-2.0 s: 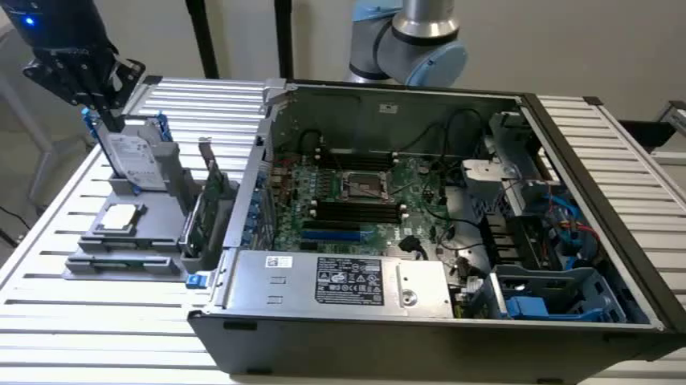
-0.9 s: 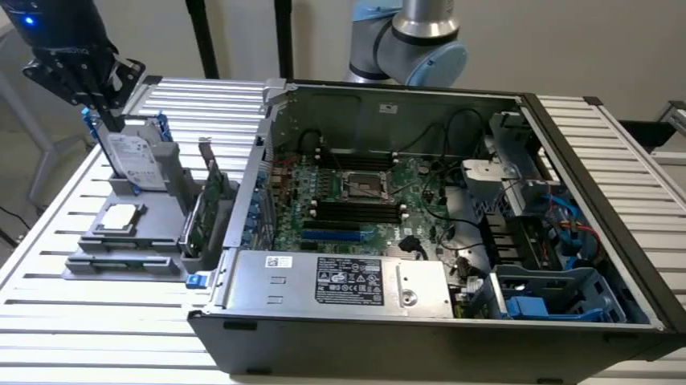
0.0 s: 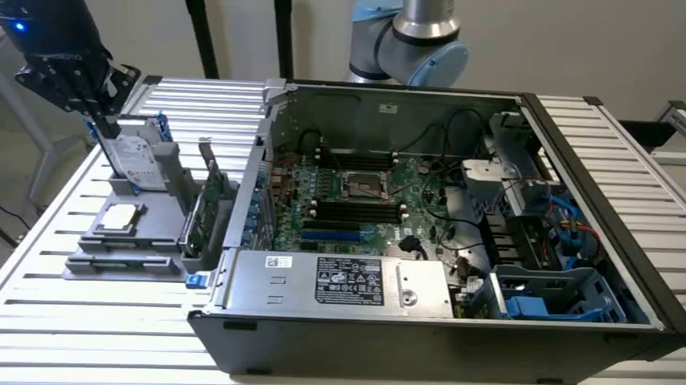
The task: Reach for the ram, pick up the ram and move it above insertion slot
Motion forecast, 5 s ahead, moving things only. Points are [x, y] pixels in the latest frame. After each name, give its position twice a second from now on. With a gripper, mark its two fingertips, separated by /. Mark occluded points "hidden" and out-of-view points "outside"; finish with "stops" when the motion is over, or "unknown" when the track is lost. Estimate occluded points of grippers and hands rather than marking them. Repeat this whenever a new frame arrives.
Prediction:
black two-finger gripper: [108, 138]/[116, 135] [100, 150]/[108, 146] [92, 162]/[99, 158] [83, 175]/[90, 171] [80, 178]/[89, 174] [80, 180]/[88, 175] stops

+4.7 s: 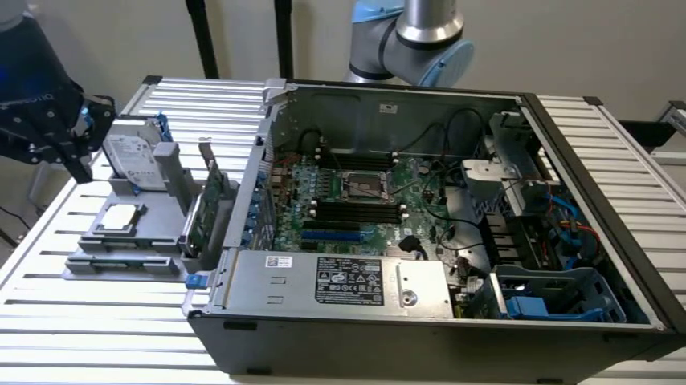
black two-finger gripper: [81, 183]/[89, 180] [83, 185]/[90, 181] [84, 187]/[91, 183] [86, 189]/[92, 185] [87, 192]/[94, 188] [89, 195]/[96, 191] [91, 198]/[98, 192] [93, 201]/[99, 195] [96, 203]/[101, 197] [98, 206]/[103, 200] [100, 208]/[104, 202]

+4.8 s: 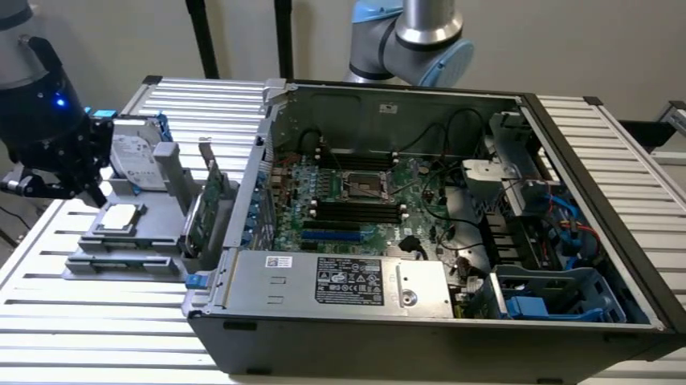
black two-finger gripper: [100, 207]/[104, 201] [101, 209]/[105, 203] [102, 211]/[106, 204] [101, 213]/[107, 203] [99, 216]/[108, 202] [99, 219]/[109, 203] [101, 224]/[111, 207] [102, 229]/[113, 212] [104, 234]/[115, 216] [107, 240]/[117, 221] [110, 245]/[121, 227]

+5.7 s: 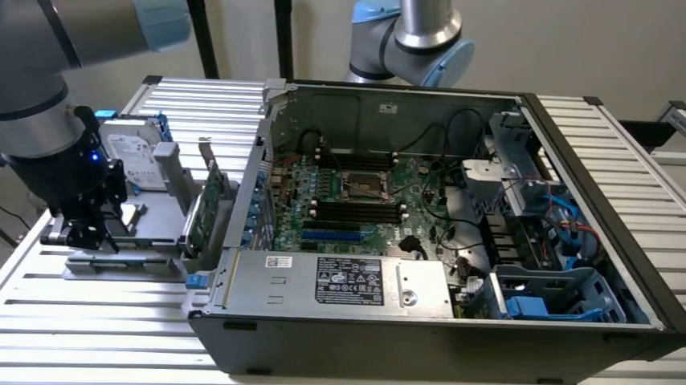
black two-finger gripper: [116, 252]/[125, 234] [119, 259]/[129, 242] [122, 263]/[131, 246] [124, 266]/[133, 248] [125, 268]/[134, 250] [125, 270]/[134, 252] [125, 271]/[134, 254] [125, 273]/[134, 256] [125, 273]/[134, 256] [127, 271]/[133, 258] [129, 268]/[132, 261]

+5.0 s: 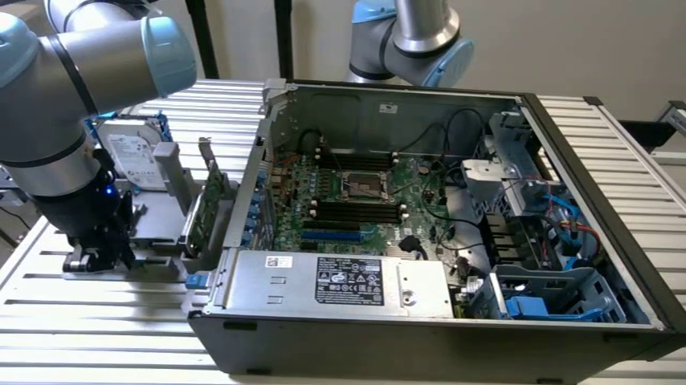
green RAM stick: [120, 264] [120, 264] [120, 264] [120, 264] [120, 264] [119, 263] [118, 263] [117, 262] [116, 261] [111, 256] [107, 251]
black two-finger gripper: [129, 268]/[132, 261] [130, 268]/[132, 261] [130, 268]/[133, 262] [131, 267]/[133, 262] [131, 267]/[133, 262] [130, 267]/[132, 261] [129, 266]/[131, 260] [128, 265]/[131, 260] [128, 264]/[130, 259] [124, 259]/[126, 254] [120, 254]/[123, 249]

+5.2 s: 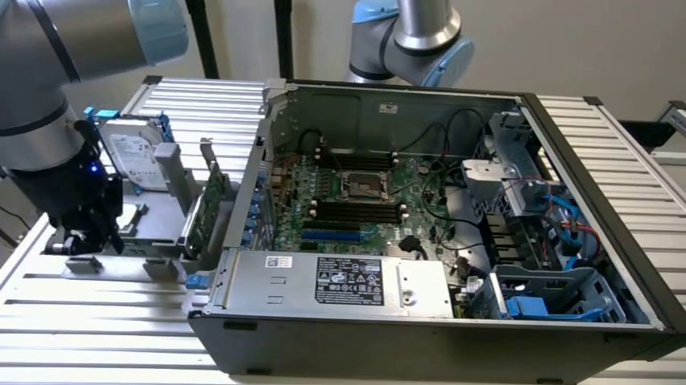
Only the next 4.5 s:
green RAM stick: [105, 249] [102, 239] [99, 228] [97, 218] [94, 207] [109, 193] [122, 179] [135, 164] [148, 152] [166, 147]
black two-finger gripper: [119, 252]/[121, 247] [117, 242]/[120, 236] [115, 232]/[118, 226] [114, 221]/[117, 215] [112, 211]/[115, 204] [124, 196]/[126, 190] [137, 182]/[139, 176] [150, 168]/[153, 161] [165, 155]/[167, 149] [182, 151]/[184, 144]

